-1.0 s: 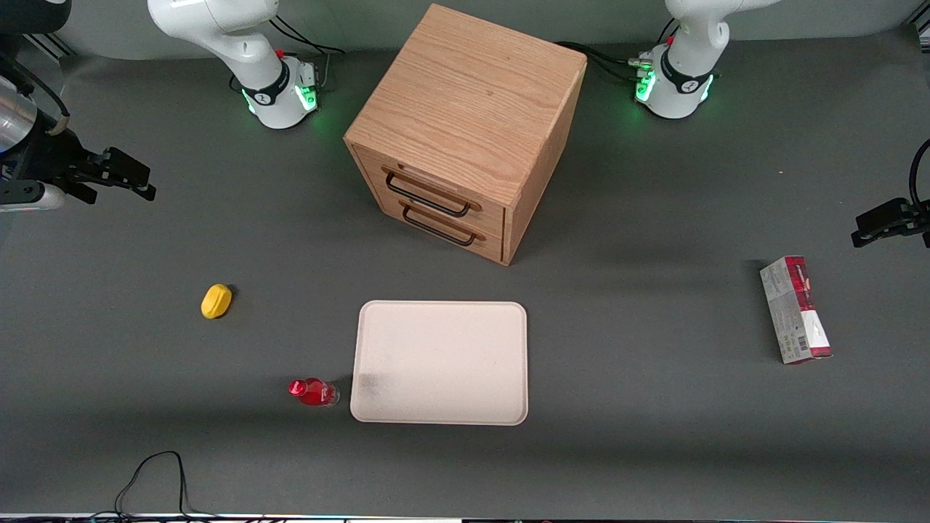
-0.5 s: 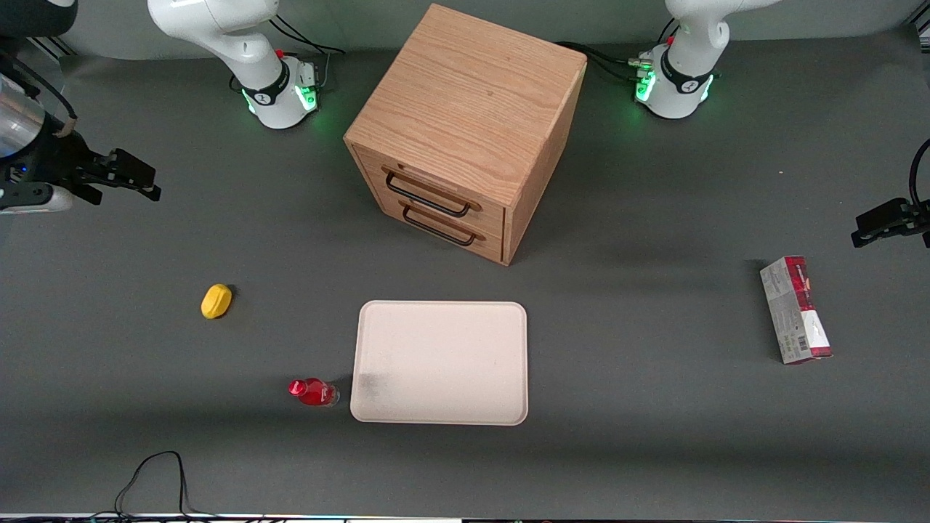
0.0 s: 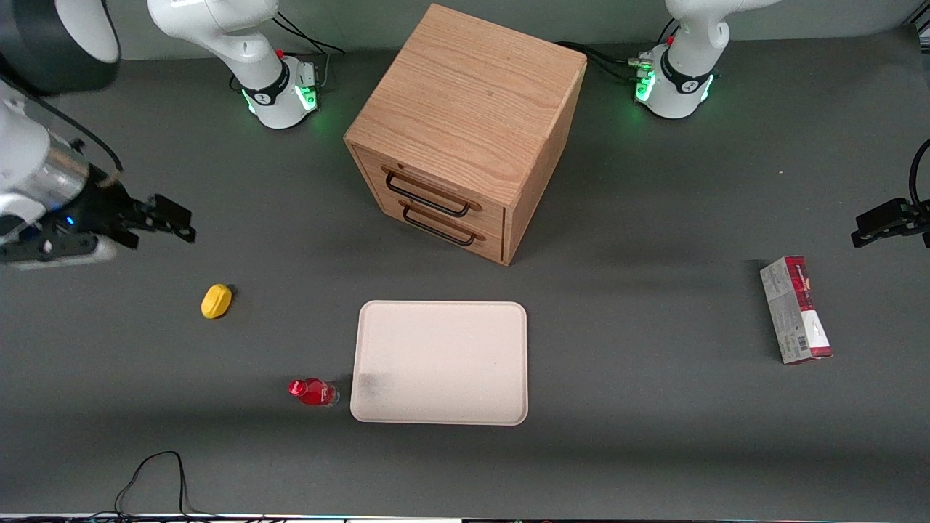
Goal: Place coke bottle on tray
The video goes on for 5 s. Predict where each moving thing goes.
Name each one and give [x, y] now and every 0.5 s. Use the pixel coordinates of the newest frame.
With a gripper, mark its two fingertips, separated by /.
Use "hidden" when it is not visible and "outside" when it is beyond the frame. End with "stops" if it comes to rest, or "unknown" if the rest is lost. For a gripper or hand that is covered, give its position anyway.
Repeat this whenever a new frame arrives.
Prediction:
red coke bottle: [314, 392] [314, 392] [314, 392] [314, 392] [314, 392] [309, 389] [275, 378] [316, 360] [354, 382] [365, 381] [370, 379]
gripper: [141, 246]/[194, 240] [219, 351]/[269, 344] [264, 389]/[310, 380] [277, 398]/[321, 388] [289, 395]/[317, 389] [291, 388]/[310, 384] [237, 374]/[261, 370] [292, 349]/[316, 349] [336, 376]/[357, 376] [346, 375]/[366, 374] [348, 375]/[368, 374]

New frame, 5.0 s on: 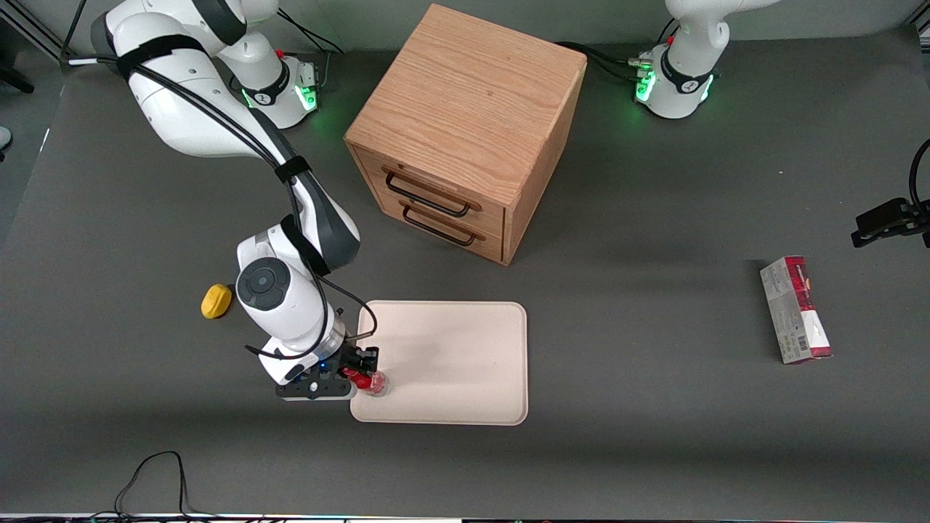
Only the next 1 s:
gripper: [347, 375]/[369, 374] [333, 381]/[377, 380] [235, 343]/[287, 337]

